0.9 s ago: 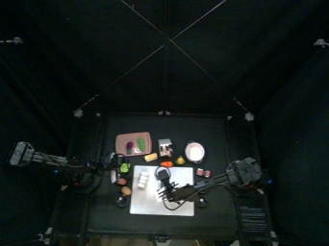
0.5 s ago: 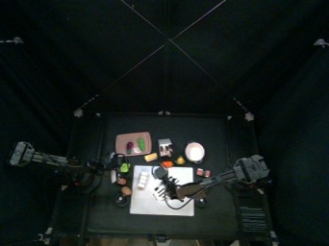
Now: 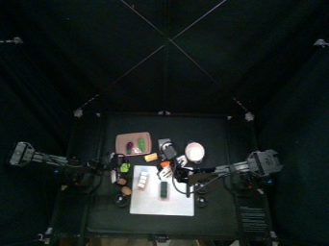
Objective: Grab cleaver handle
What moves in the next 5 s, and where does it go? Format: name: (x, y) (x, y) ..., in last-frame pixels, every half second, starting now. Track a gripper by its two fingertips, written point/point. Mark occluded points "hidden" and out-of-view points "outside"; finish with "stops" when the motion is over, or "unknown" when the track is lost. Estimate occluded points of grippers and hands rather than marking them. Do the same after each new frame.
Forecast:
robot's right gripper: (156, 165)/(166, 157) (156, 154)/(166, 149) (152, 154)/(162, 149) (153, 152)/(163, 148) (155, 151)/(164, 147) (156, 150)/(164, 147) (157, 149)/(162, 147) (157, 148)/(163, 146) (157, 149)/(162, 148) (157, 151)/(161, 150) (159, 152)/(163, 150)

